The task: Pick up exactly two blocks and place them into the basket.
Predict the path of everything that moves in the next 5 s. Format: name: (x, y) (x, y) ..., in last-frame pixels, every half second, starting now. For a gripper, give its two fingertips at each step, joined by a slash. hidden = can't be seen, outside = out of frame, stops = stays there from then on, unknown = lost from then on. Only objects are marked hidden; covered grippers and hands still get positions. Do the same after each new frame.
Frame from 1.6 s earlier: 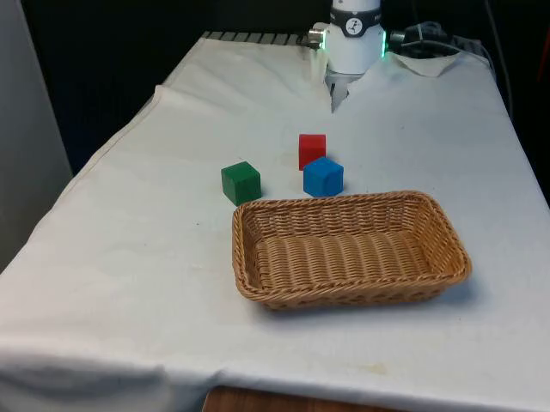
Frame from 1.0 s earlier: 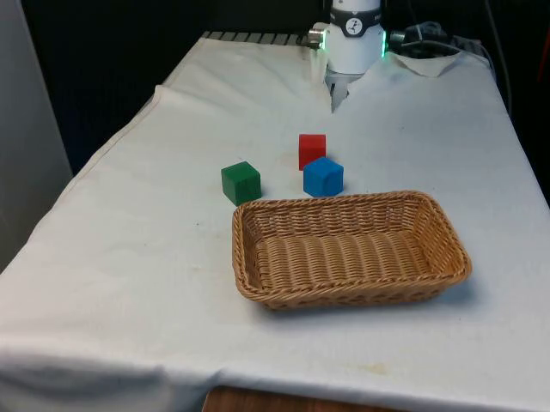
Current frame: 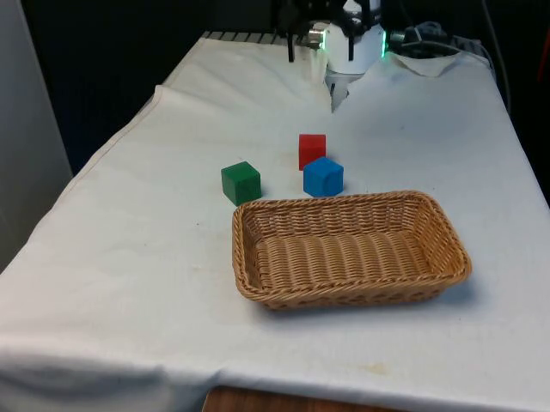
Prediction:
red cube: (312, 152) (312, 152) (312, 152) (312, 152) (311, 152) (308, 152) (304, 148) (300, 128) (307, 112) (316, 98) (319, 98)
black two-finger gripper: (291, 61)/(351, 60) (288, 84)/(344, 84) (285, 108)/(338, 109) (282, 131)/(333, 134) (282, 147)/(331, 151) (287, 150)/(326, 153) (289, 149)/(320, 151) (284, 129)/(317, 131) (290, 114)/(326, 114) (298, 102)/(336, 100) (300, 100)/(339, 101)

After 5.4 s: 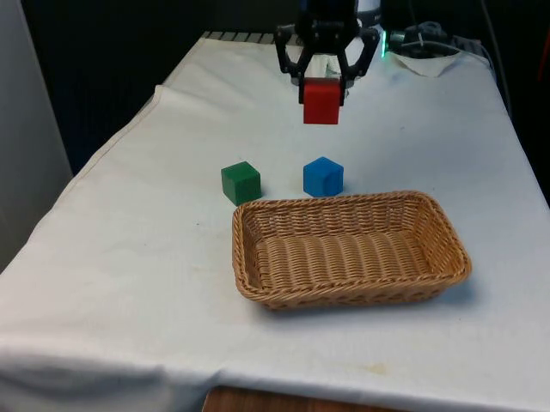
red cube: (321, 101) (346, 122) (373, 167) (389, 203) (396, 225) (401, 243) stops
black two-finger gripper: (301, 103)/(341, 105) (325, 124)/(367, 126) (350, 170)/(394, 170) (363, 203)/(413, 203) (359, 215)/(421, 216) (357, 220)/(428, 220) (358, 191)/(429, 190) (358, 159)/(428, 156) (351, 144)/(418, 140) (343, 134)/(407, 129) (333, 129)/(394, 124)

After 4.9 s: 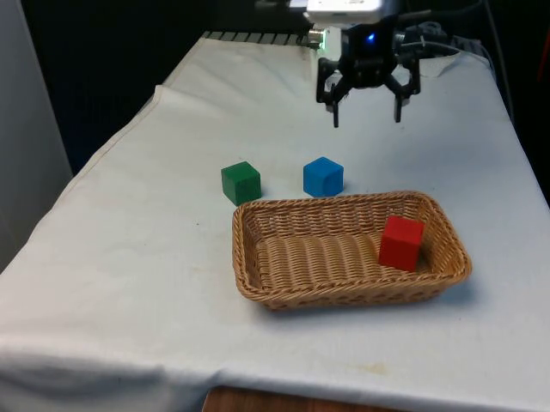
blue cube: (323, 179) (323, 179) (323, 179) (323, 179) (323, 179) (323, 179) (327, 164) (332, 149) (331, 126) (328, 109) (328, 124)
black two-finger gripper: (336, 126)/(397, 121) (322, 141)/(381, 138) (309, 157)/(366, 154) (301, 169)/(355, 168) (302, 179)/(350, 178) (302, 188)/(345, 189) (306, 174)/(350, 173) (310, 160)/(355, 158) (308, 137)/(356, 135) (303, 123)/(355, 117) (302, 138)/(357, 132)

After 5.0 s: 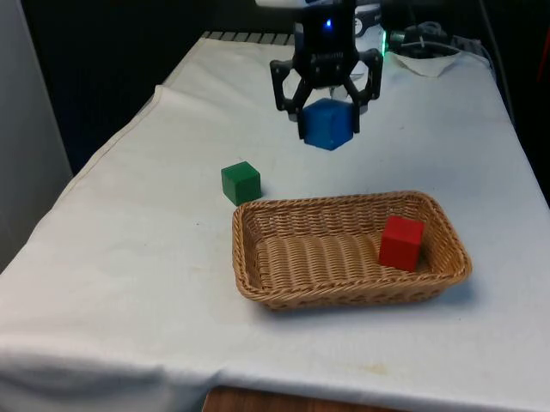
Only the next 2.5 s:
blue cube: (328, 124) (328, 166) (328, 208) (328, 228) (328, 232) (328, 237)
black two-finger gripper: (302, 138)/(357, 132) (303, 180)/(356, 174) (305, 222)/(356, 217) (305, 228)/(359, 223) (305, 211)/(364, 205) (305, 194)/(369, 187)

